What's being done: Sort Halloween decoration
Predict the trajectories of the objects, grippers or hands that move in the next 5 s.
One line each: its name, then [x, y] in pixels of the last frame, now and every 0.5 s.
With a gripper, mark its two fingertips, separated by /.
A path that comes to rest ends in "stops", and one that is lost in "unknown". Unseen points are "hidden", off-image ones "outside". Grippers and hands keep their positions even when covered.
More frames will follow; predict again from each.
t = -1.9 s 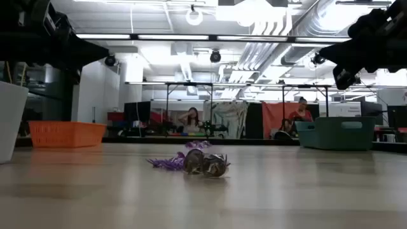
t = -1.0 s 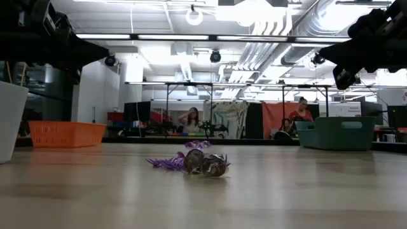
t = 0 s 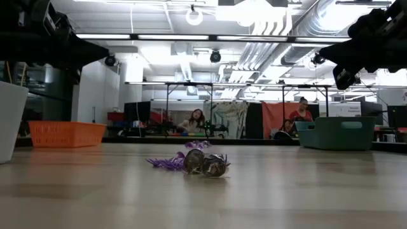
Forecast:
robot's right gripper: [320, 54]/[320, 54] [320, 55]/[320, 55] [320, 55]/[320, 55] [320, 55]/[320, 55] [319, 16]/[319, 16] [253, 26]/[253, 26] [203, 104]/[206, 105] [196, 131]/[211, 135] [202, 144]/[215, 146] stops

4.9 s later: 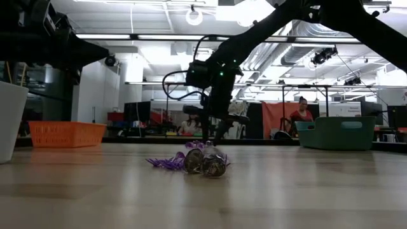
small silver ring: [211, 146] [211, 146] [211, 145] [211, 145] [209, 138] [206, 128] [203, 119] [231, 99] [285, 88] [324, 83] hidden
robot's right gripper: [205, 144]/[214, 146] [206, 144]/[215, 145] [207, 144]/[216, 145] [209, 145]/[214, 145] [209, 145]/[214, 145] [207, 141]/[212, 142] [200, 119]/[205, 119] [228, 99]/[231, 98] [300, 87]/[304, 86] [324, 85]/[330, 86] [321, 112]/[327, 112]

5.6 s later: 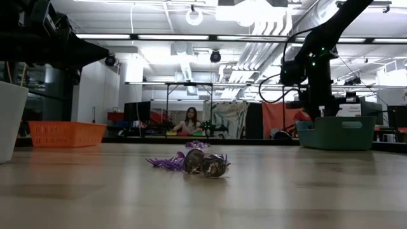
robot's left gripper: [109, 54]/[109, 54] [109, 54]/[109, 54] [109, 54]/[109, 54] [109, 54]/[109, 54] [109, 54]/[109, 54] [109, 54]/[109, 54] [109, 54]/[109, 54] [113, 11]/[113, 11] outside outside outside
robot's right gripper: [320, 135]/[326, 134] [321, 138]/[326, 137] [320, 137]/[325, 137] [319, 138]/[326, 137] [311, 129]/[321, 129] [272, 57]/[278, 63] [265, 41]/[270, 48] [264, 38]/[268, 45] [260, 27]/[263, 36] [257, 11]/[257, 21] outside

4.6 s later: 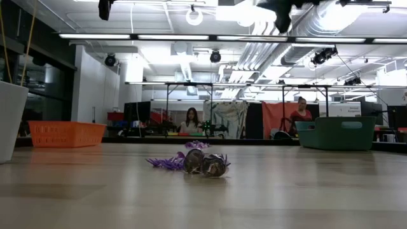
silver skull ring: [214, 166] [214, 166] [214, 166] [214, 166] [214, 166] [214, 166] [219, 166] [225, 167] [225, 167] [237, 118] [279, 87]
robot's right gripper: outside/[252, 3] outside [239, 14]/[229, 32] [231, 121]/[209, 120] [221, 137]/[198, 133] [226, 171]/[200, 164] [232, 185]/[206, 176] [224, 182]/[213, 178] [224, 181]/[212, 177] [240, 125]/[229, 126] [305, 94]/[295, 97]

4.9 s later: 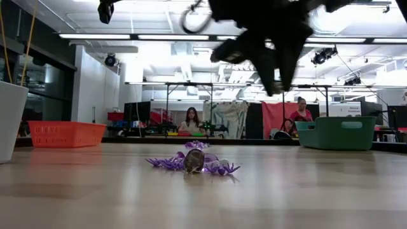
silver skull ring: [279, 87] hidden hidden hidden [290, 58] [303, 86] [315, 114] hidden hidden hidden hidden
robot's right gripper: [286, 92]/[277, 95] [356, 97]/[349, 100] [225, 14]/[226, 19] [217, 0]/[219, 5] [259, 33]/[261, 35] [310, 91]/[314, 91] [319, 128]/[323, 127] [322, 140]/[327, 140] [319, 141]/[330, 139] [291, 101]/[303, 104] [261, 5]/[262, 18]

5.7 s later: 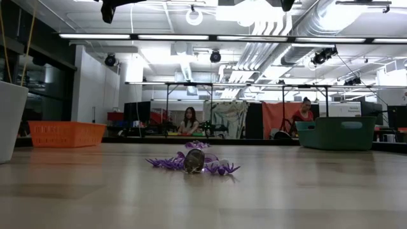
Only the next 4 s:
robot's right gripper: outside outside [202, 40]/[205, 44] [188, 115]/[198, 119] [190, 134]/[201, 134] [191, 139]/[202, 140] [193, 140]/[202, 140] [195, 127]/[198, 127] [192, 120]/[192, 120]

